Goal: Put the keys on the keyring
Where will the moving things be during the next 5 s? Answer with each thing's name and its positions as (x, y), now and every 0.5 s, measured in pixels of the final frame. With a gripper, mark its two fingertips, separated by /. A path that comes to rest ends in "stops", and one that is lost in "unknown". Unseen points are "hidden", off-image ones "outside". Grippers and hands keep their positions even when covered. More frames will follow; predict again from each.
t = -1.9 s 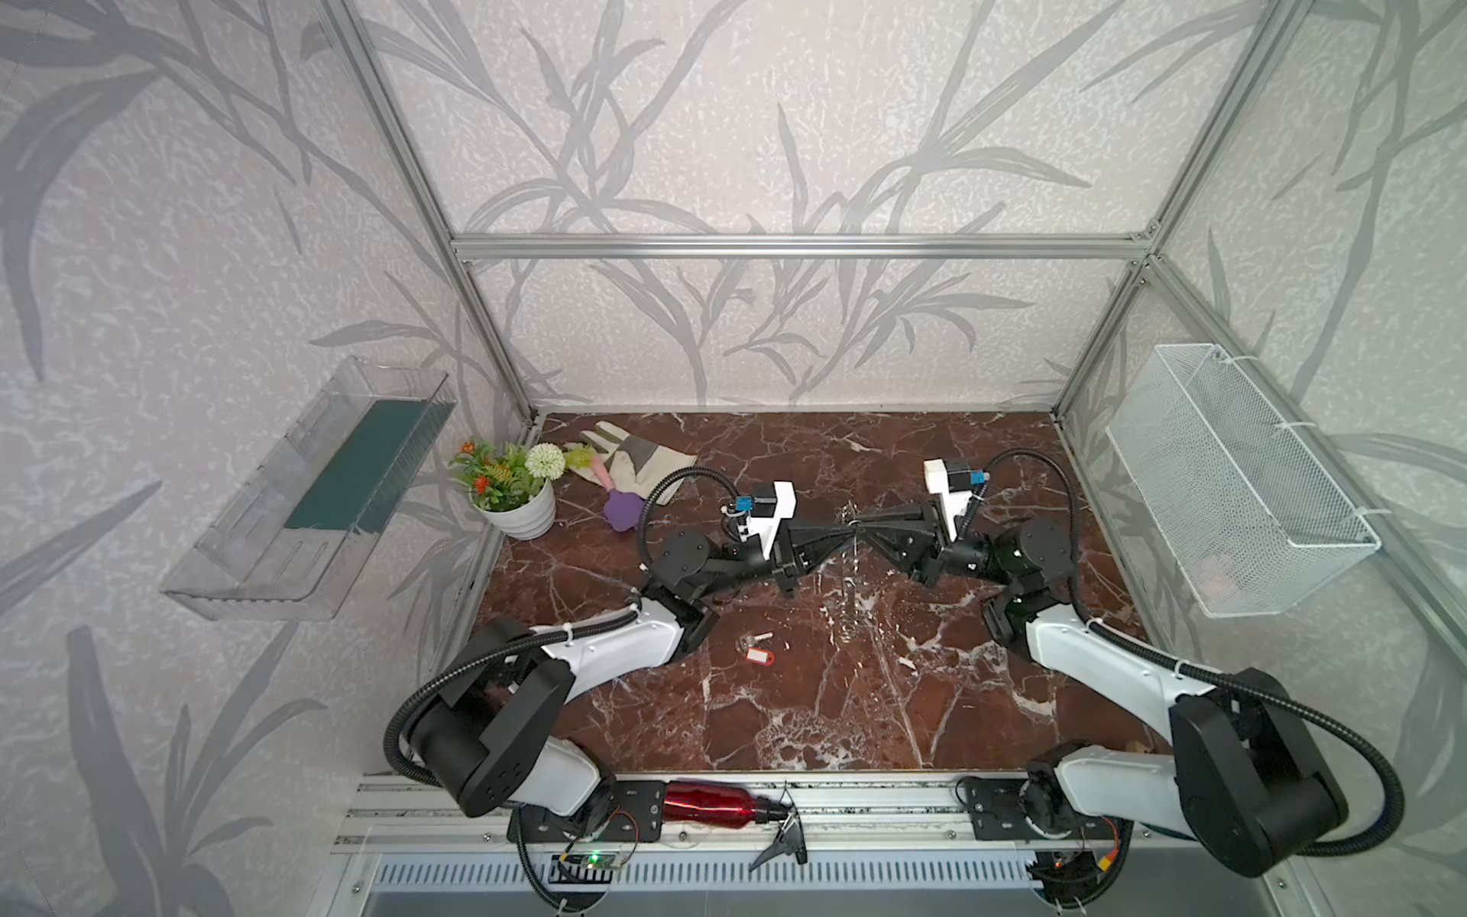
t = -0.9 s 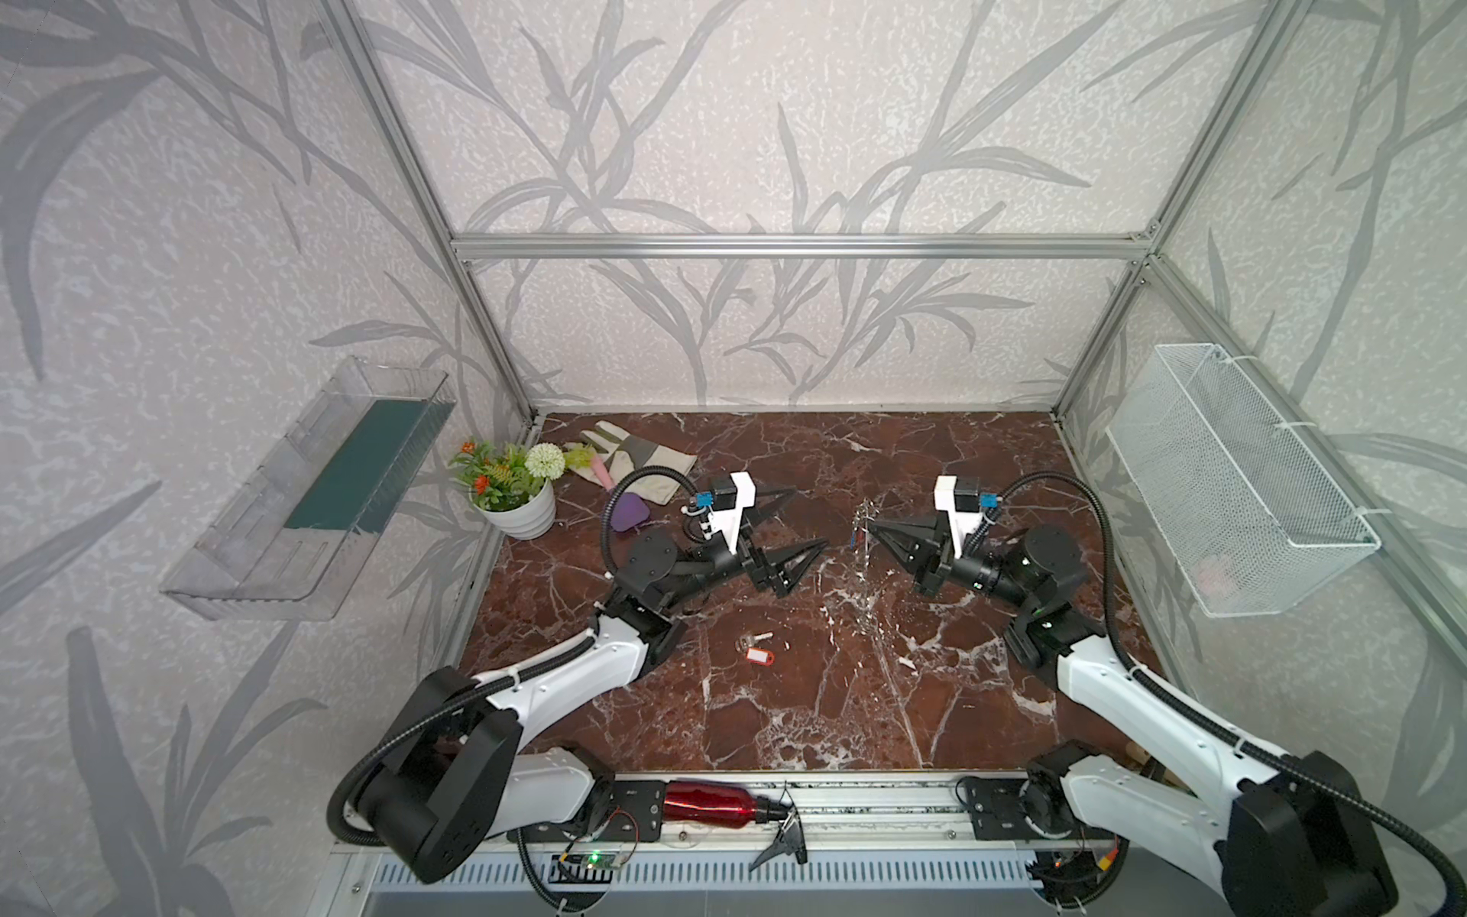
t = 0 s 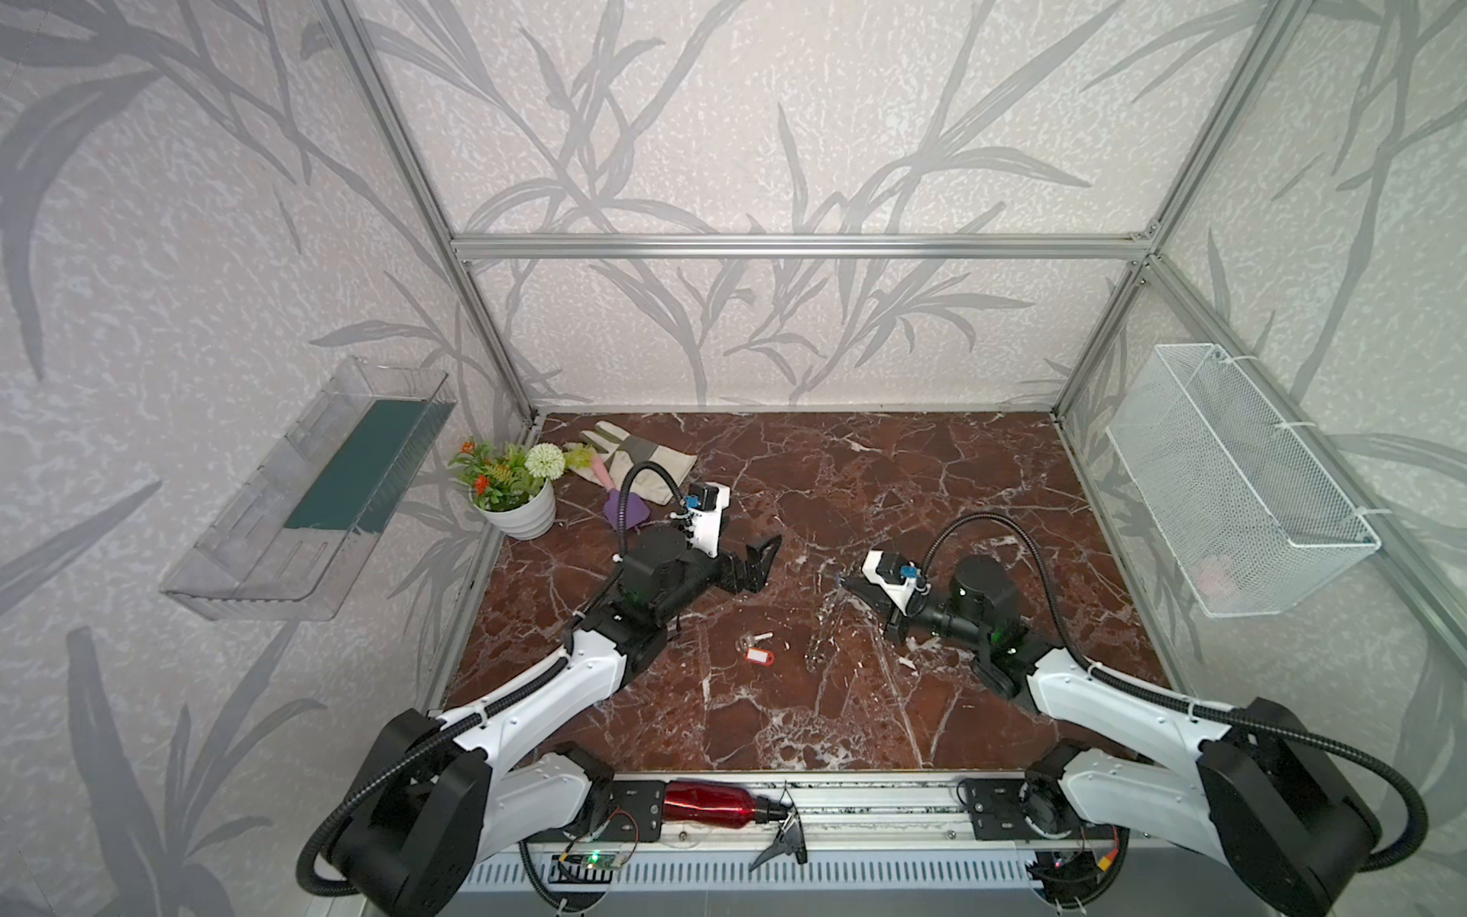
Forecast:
key with blue tag: (828, 582) (830, 583) (831, 584) (825, 580) (825, 580) (825, 580) (824, 580) (819, 581) (808, 584) (805, 590) (802, 598)
left gripper: (779, 536)/(768, 569) (766, 551)/(760, 573) (741, 609)/(736, 622) (745, 649)/(738, 661) (751, 649)/(744, 662) (753, 649)/(747, 663) (749, 649)/(745, 664) (747, 648)/(745, 661) (747, 647)/(745, 658) (747, 645)/(747, 652) (751, 619)/(749, 626)
right gripper: (841, 578)/(839, 582) (841, 579)/(838, 584) (836, 576)/(834, 581) (834, 581)/(832, 586) (834, 584)/(832, 589) (831, 585)/(830, 590) (829, 588)/(829, 592) (827, 590)/(827, 595) stops

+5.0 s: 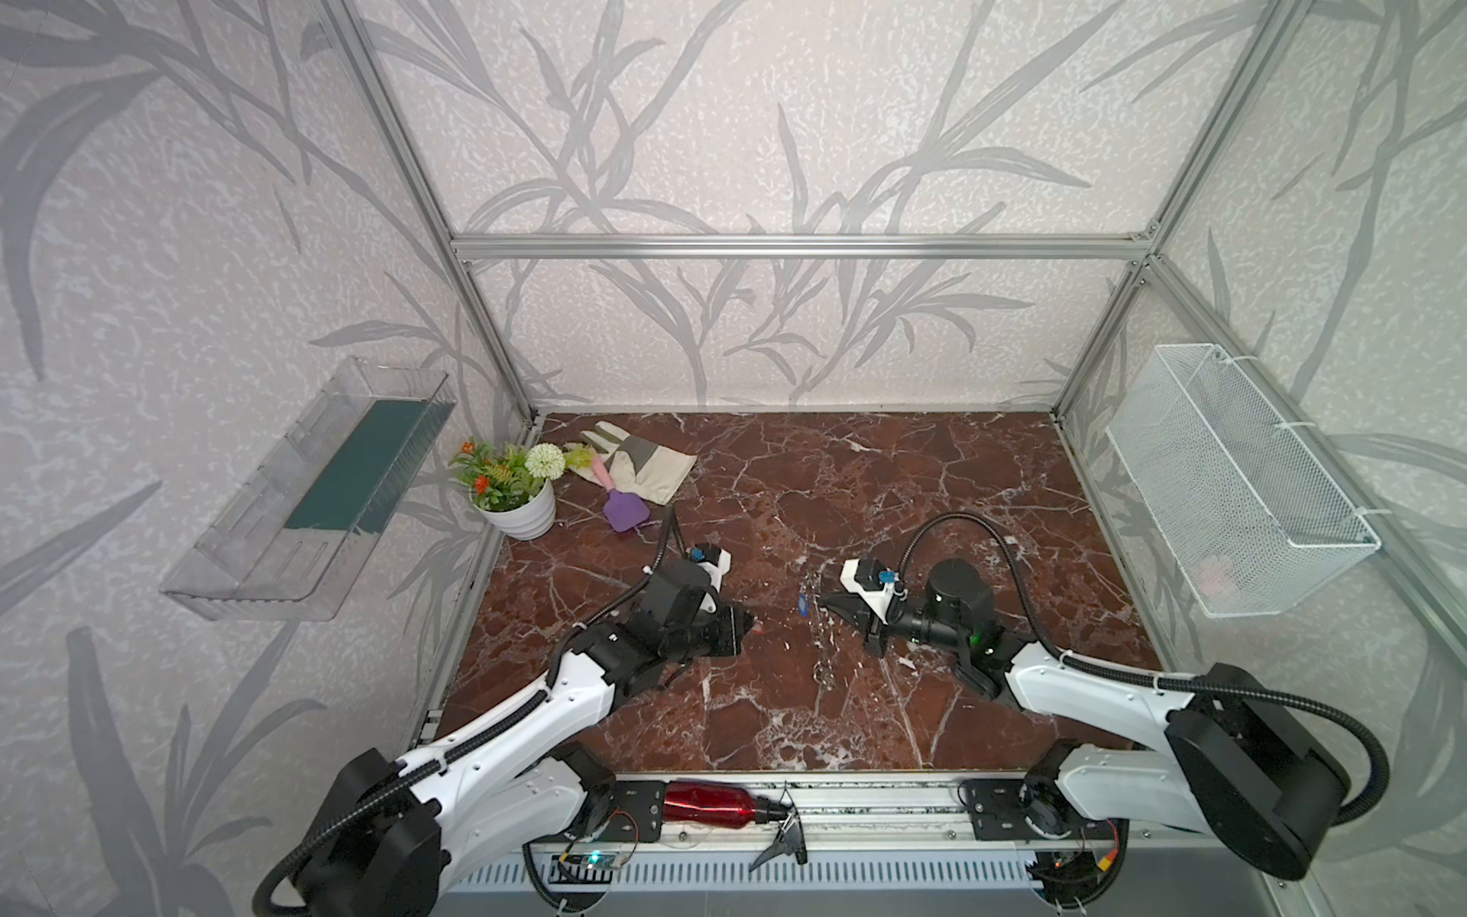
key with red tag: (747, 633) (774, 627) (799, 619) (802, 616) (800, 614) (795, 612) (795, 612) (795, 610) (800, 610) stops
left gripper: (752, 617)/(749, 624) (784, 613)/(782, 620) (803, 607)/(800, 613) stops

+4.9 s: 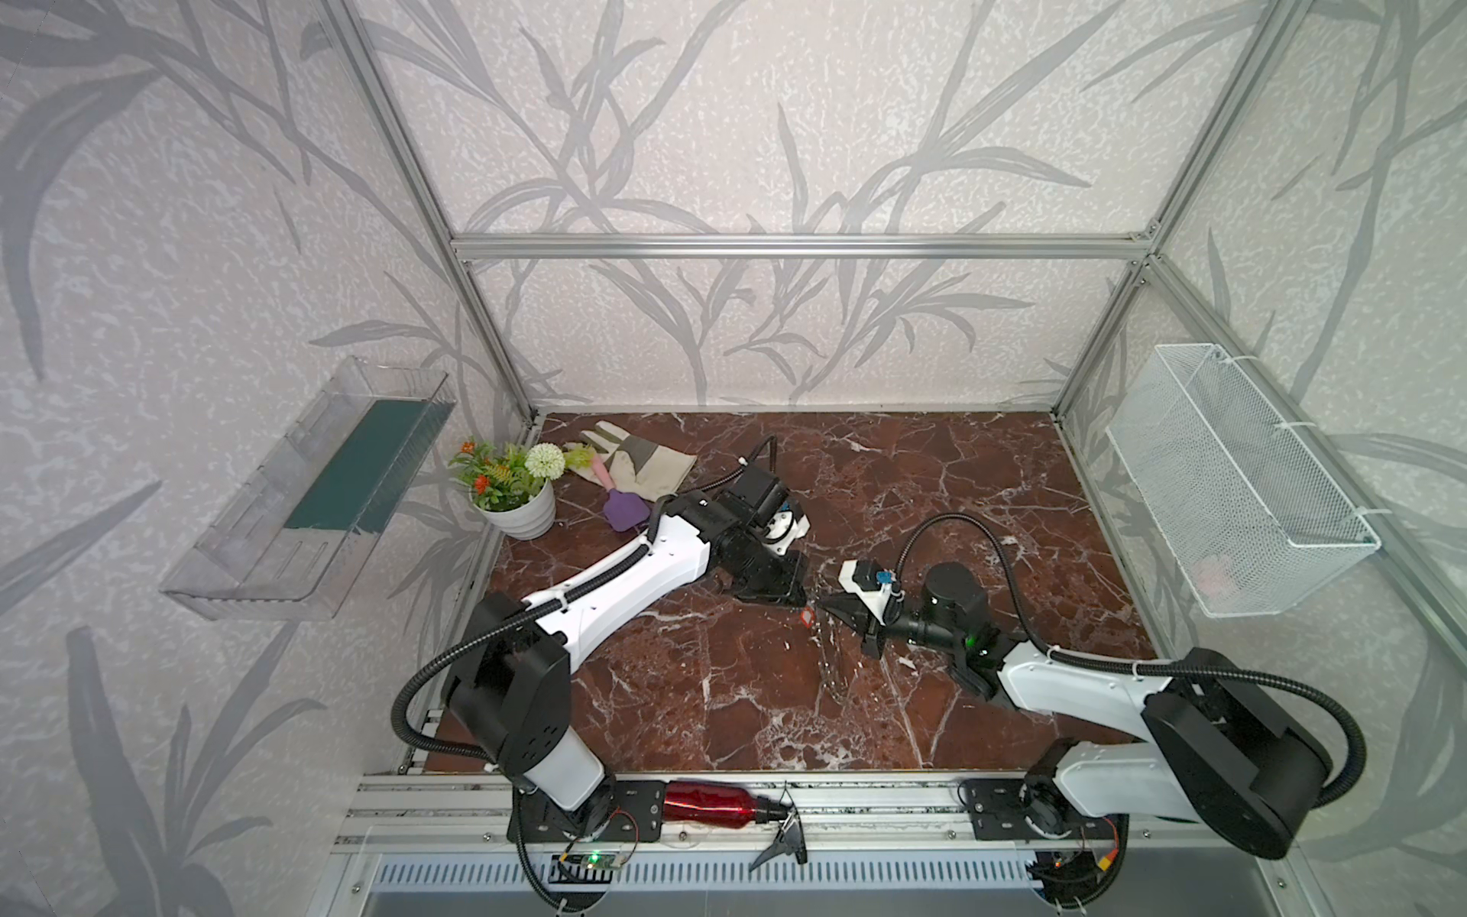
large metal keyring: (828, 630) (828, 630) (821, 628) (802, 591) (814, 571) stops
key with red tag: (807, 614) (809, 617) (807, 610) (795, 578) (789, 557) (789, 562) (792, 559) stops
key with blue tag: (814, 603) (816, 603) (814, 601) (800, 569) (789, 555) (795, 552) stops
left gripper: (807, 598)/(802, 603) (811, 601)/(807, 605) (809, 596)/(807, 601) (802, 562)/(800, 566) (802, 541)/(800, 546) (802, 539)/(800, 543) (804, 531)/(802, 542) (805, 523)/(805, 540) (807, 516)/(807, 539) (810, 524)/(810, 536) (811, 531)/(811, 535)
right gripper: (818, 598)/(818, 603) (821, 598)/(821, 603) (821, 594)/(821, 598) (814, 557)/(814, 562) (807, 527)/(807, 534) stops

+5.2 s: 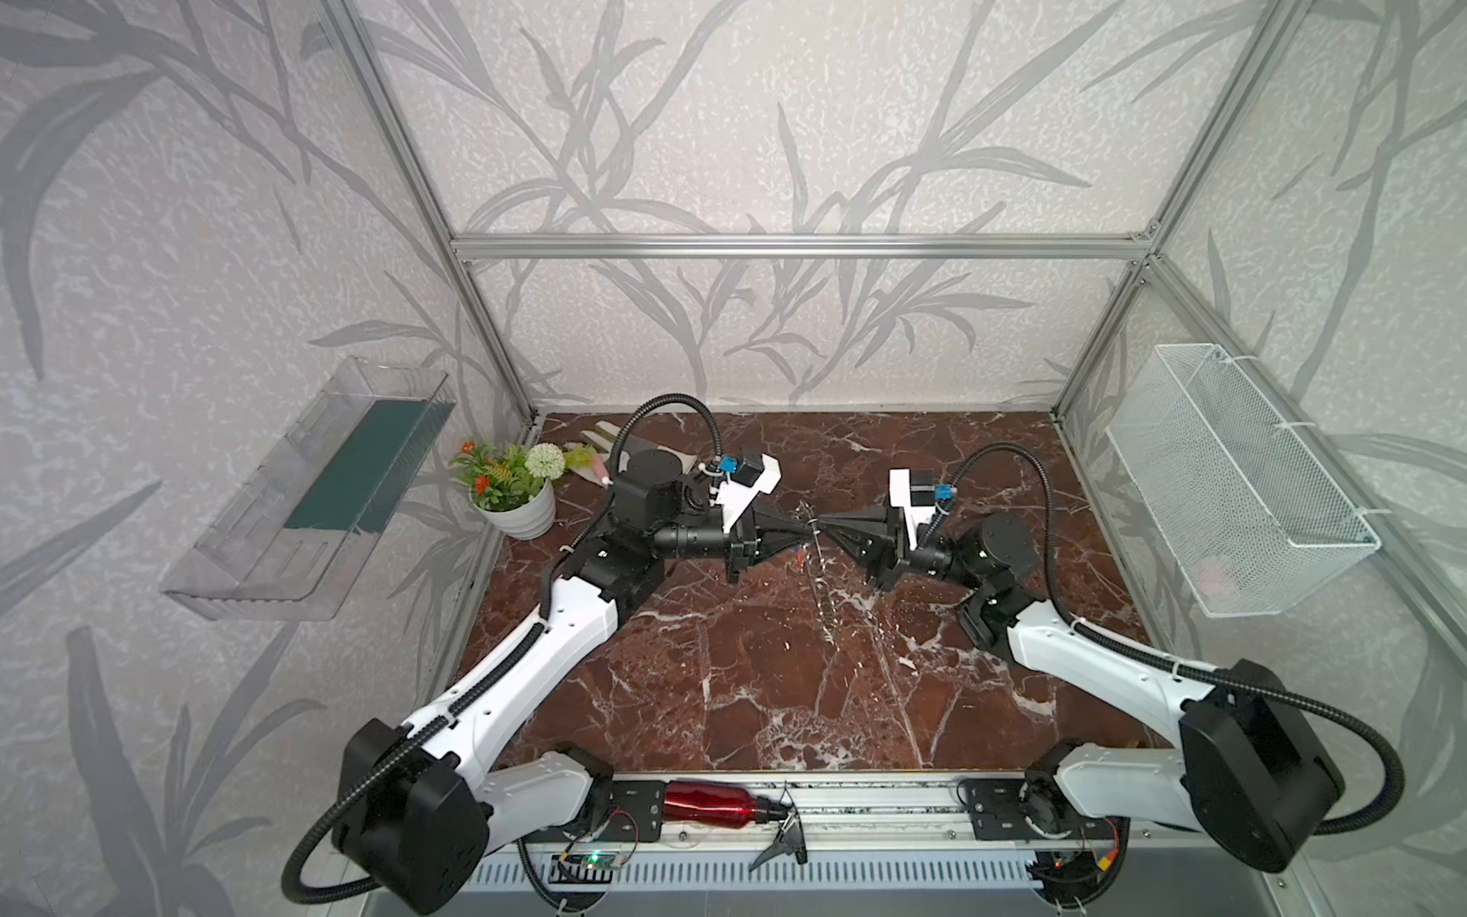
left gripper: (811, 532)/(811, 536) (800, 539)/(798, 543) (805, 546)/(800, 550) (805, 545)/(801, 549) (806, 544)/(802, 549) (802, 540)/(797, 545) (784, 528)/(778, 538) (794, 542)/(792, 552) stops
right gripper: (816, 520)/(816, 527) (853, 509)/(848, 539) (816, 536)/(818, 562) (814, 538)/(815, 557) (811, 540)/(812, 552) stops

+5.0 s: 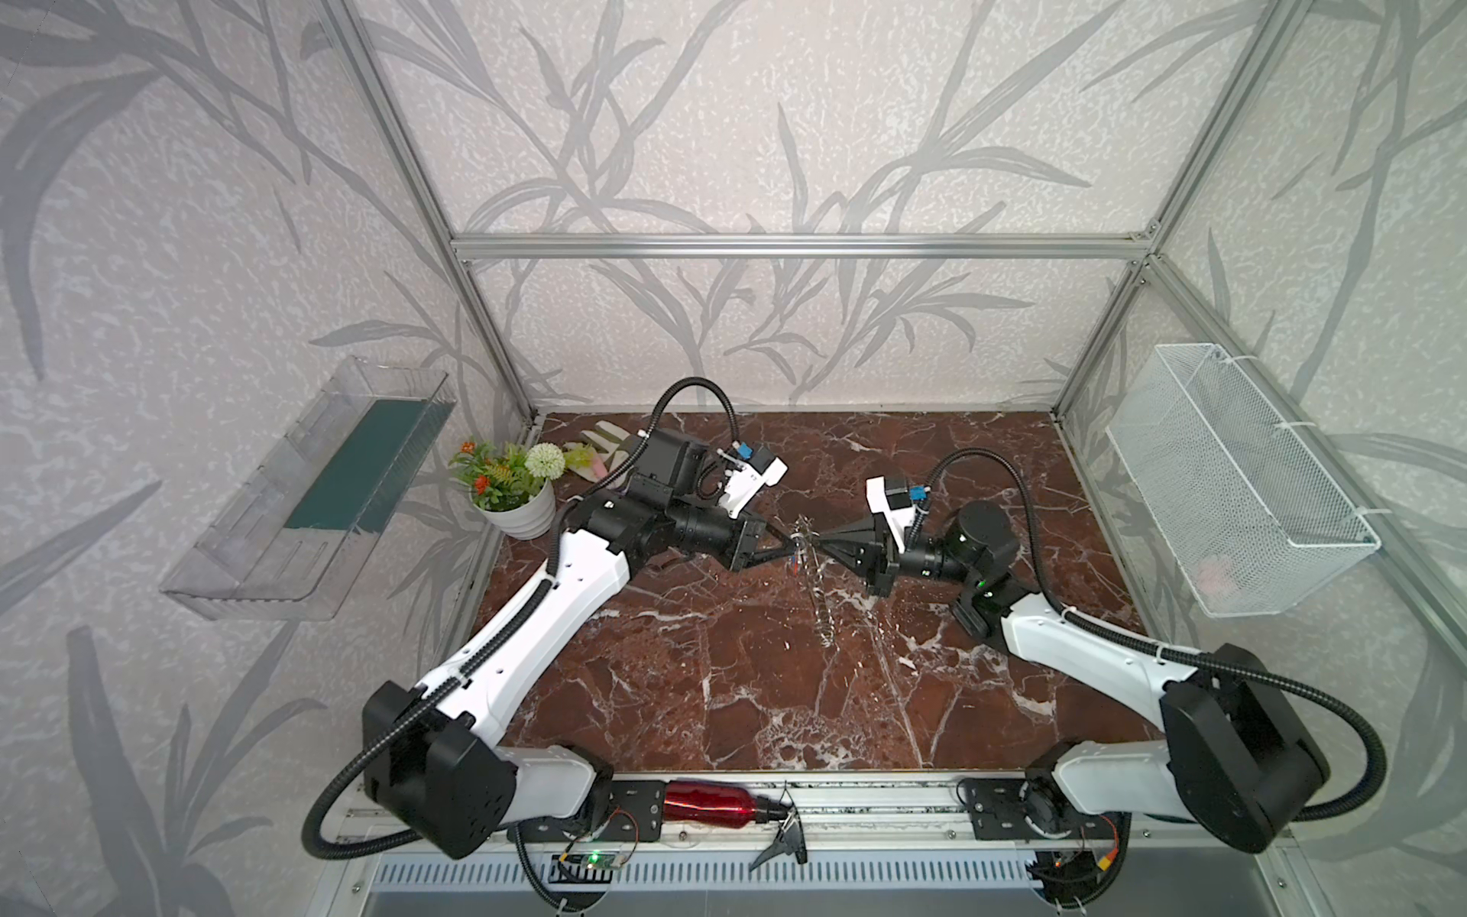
left gripper: (793, 541)/(795, 552) (802, 545)/(802, 557) (809, 548)/(807, 555) (749, 541)/(764, 559) (790, 545)/(800, 570) (805, 544)/(806, 558) (806, 548)/(805, 556) (802, 555)/(798, 560) stops

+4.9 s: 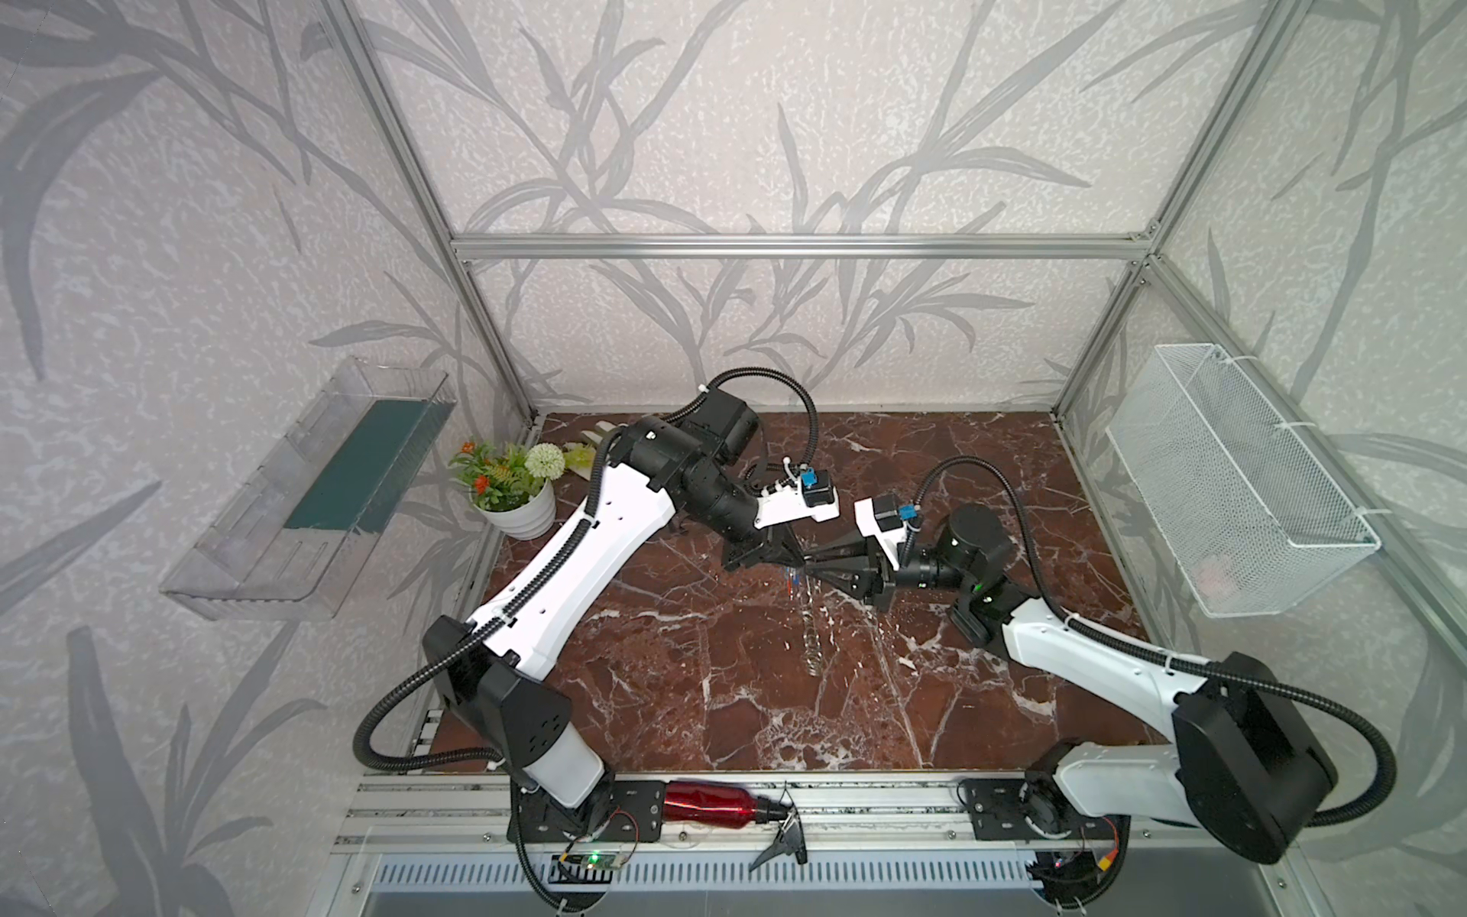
large metal keyring: (809, 612) (814, 608) (795, 594) (802, 597) (809, 601) (805, 601) (812, 599) (821, 599) (835, 591) (826, 592) (807, 603)
left gripper: (805, 559)/(800, 564) (805, 562)/(800, 566) (754, 541)/(766, 552) (769, 542)/(776, 561) (784, 543)/(786, 569) (789, 557)/(789, 569) (792, 563)/(791, 568) (797, 565)/(794, 571) (805, 561)/(803, 568) (783, 550)/(791, 563) (745, 539)/(768, 562)

